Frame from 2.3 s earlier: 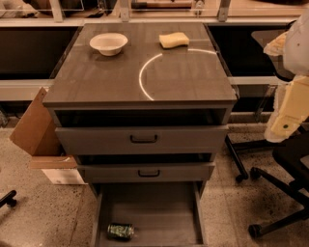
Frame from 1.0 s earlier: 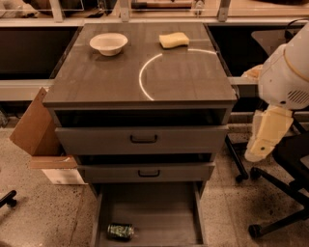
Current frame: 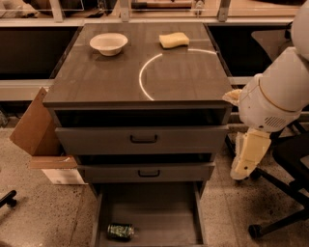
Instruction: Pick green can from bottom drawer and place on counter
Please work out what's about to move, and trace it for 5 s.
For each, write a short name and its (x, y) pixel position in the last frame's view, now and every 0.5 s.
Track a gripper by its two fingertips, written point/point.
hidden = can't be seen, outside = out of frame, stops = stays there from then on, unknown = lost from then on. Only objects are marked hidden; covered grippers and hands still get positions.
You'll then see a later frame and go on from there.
robot gripper: (223, 97)/(237, 177) (210, 113)/(226, 190) (203, 119)/(221, 196) (188, 135)/(205, 206) (179, 148)/(193, 215) (172, 158)/(187, 222) (165, 168)/(180, 228) (161, 175)/(175, 232) (159, 179)/(170, 235) (154, 184)/(162, 236) (145, 192)/(151, 241)

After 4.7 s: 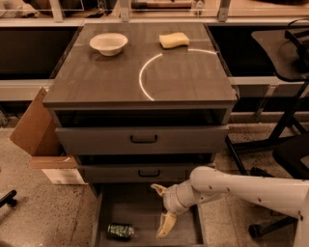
robot gripper: (152, 186)/(159, 236) (144, 192)/(150, 241) (141, 194)/(146, 242) (138, 196)/(140, 243) (135, 198)/(135, 243) (134, 197)/(133, 242) (131, 197)/(132, 241) (127, 197)/(129, 241) (123, 199)/(126, 243) (121, 201)/(123, 244) (119, 204)/(121, 245)

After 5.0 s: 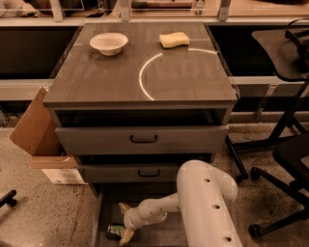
green can: (121, 231) (120, 228) (118, 227) (121, 226) (128, 223) (133, 221) (136, 219) (137, 218) (139, 215) (141, 213) (147, 209)
robot gripper: (119, 204)/(121, 245) (116, 212)/(117, 239) (114, 217)/(115, 235) (116, 217)/(118, 235) (123, 214)/(125, 233) (127, 211)/(130, 231) (129, 209)/(134, 229) (130, 207)/(137, 228) (131, 205)/(140, 226) (133, 202)/(143, 223) (138, 198)/(150, 221)

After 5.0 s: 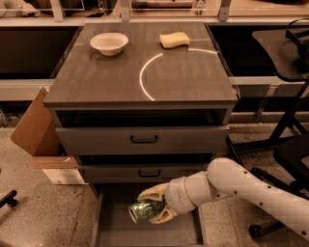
green can: (147, 209) (153, 204) (158, 188) (162, 169) (165, 154) (169, 135) (176, 110) (177, 96) (177, 89) (175, 79) (171, 71)
robot gripper: (138, 198)/(150, 221) (144, 192)/(155, 216) (149, 176)/(159, 201) (153, 156)/(161, 182) (155, 141)/(163, 167) (160, 122)/(166, 150) (168, 96)/(171, 125) (169, 82)/(171, 109) (170, 74)/(172, 102) (169, 63)/(170, 90) (165, 55)/(164, 80)

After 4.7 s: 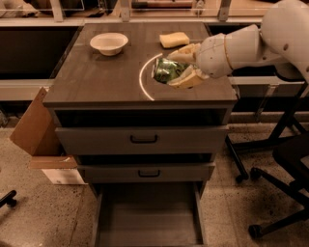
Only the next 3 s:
green can: (173, 73) (170, 70) (167, 68) (166, 68) (163, 72) (161, 75) (161, 75)
robot gripper: (168, 57)/(168, 83) (164, 54)/(163, 78) (163, 53)/(159, 75) (162, 53)/(158, 75) (166, 47)/(159, 83) (174, 40)/(164, 92) (182, 41)/(175, 95)

